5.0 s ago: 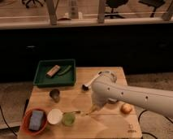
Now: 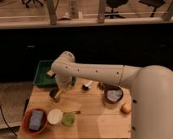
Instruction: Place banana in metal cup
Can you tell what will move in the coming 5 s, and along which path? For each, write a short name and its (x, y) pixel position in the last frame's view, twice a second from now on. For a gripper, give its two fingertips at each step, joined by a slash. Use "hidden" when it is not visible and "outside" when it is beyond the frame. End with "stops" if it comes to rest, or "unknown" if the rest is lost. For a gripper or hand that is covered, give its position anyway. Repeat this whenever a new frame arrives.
yellow banana: (61, 92) (60, 92) (60, 92) (59, 92) (58, 92) (58, 92) (57, 91) (57, 91) (56, 91) stops
robot's right gripper: (63, 93)/(62, 92) (62, 93)/(61, 92) (62, 92)/(61, 91) (62, 92)/(61, 91) (62, 92)/(60, 91) (61, 92)/(60, 91) (60, 92)/(59, 91) (59, 92)/(58, 91) (58, 92)/(57, 91) stops

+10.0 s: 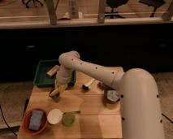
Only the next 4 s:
robot's right gripper: (58, 93)/(57, 92) (58, 93)/(57, 92) (58, 93)/(56, 92) (58, 93)/(56, 91) (58, 93)/(56, 91) (58, 93)/(56, 91) (59, 93)/(56, 91) (59, 95)/(55, 90) (62, 97)/(51, 86)

